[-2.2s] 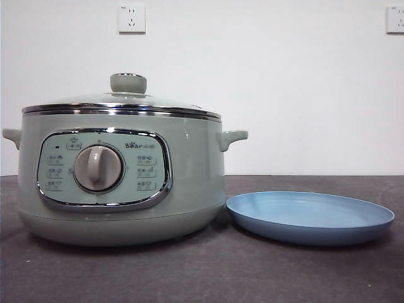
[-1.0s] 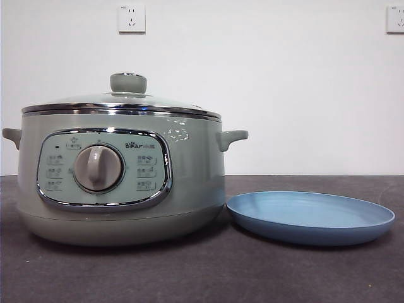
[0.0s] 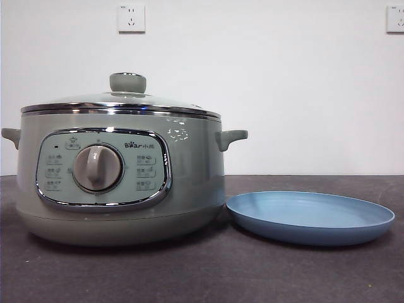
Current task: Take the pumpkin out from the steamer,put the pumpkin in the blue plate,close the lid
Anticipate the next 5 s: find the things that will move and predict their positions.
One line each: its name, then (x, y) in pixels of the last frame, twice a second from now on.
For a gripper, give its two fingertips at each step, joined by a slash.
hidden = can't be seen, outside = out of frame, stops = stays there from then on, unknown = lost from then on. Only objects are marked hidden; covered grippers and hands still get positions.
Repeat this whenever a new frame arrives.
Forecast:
glass lid with knob: (122, 99) (122, 99) (122, 99) (122, 99) (122, 99) (122, 99) (101, 43) hidden hidden hidden hidden
left gripper: outside (83, 13)/(117, 0) (101, 55)/(139, 39) (112, 88)/(156, 74) (114, 89)/(151, 80) (116, 89)/(144, 83) (92, 22)/(117, 17) outside outside outside outside
right gripper: outside outside outside outside outside outside outside outside (157, 12)/(212, 19) (101, 79)/(161, 97) (91, 163)/(145, 171)

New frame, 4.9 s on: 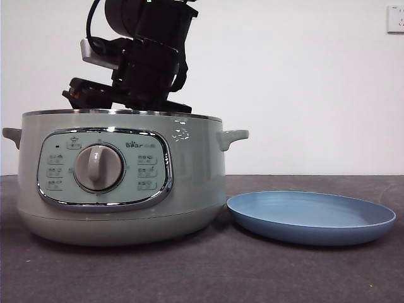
glass lid with knob: hidden hidden hidden (35, 2) (38, 3) (42, 5) (74, 37) (117, 86) (126, 100) stops
orange toy pumpkin: hidden hidden (306, 57) (313, 147) (315, 193) (318, 200) stops
left gripper: outside outside outside outside outside outside outside (123, 87)/(150, 85) (121, 88)/(148, 86) (108, 89)/(142, 84) (90, 61)/(128, 51)
right gripper: (88, 164)/(144, 172) (158, 114)/(211, 116) (277, 60)/(331, 51) (283, 147)/(339, 140) (285, 194)/(341, 188) (279, 169)/(339, 169) (290, 85)/(352, 94) (311, 18)/(375, 31) (317, 0)/(381, 15) (318, 1)/(382, 16) (323, 7)/(389, 23)

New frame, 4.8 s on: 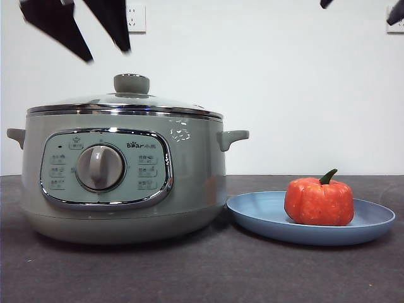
left gripper: (90, 61)/(128, 51) outside (11, 28)/(6, 0) (10, 39)/(2, 8) (9, 46)/(0, 13) outside outside outside outside outside outside
right gripper: (323, 7)/(389, 23) outside (360, 24)/(374, 24) (362, 32)/(377, 32) (364, 36)/(379, 37) (364, 37)/(379, 38) (364, 38)/(379, 39) (364, 38)/(379, 39) (364, 38)/(379, 39) outside outside

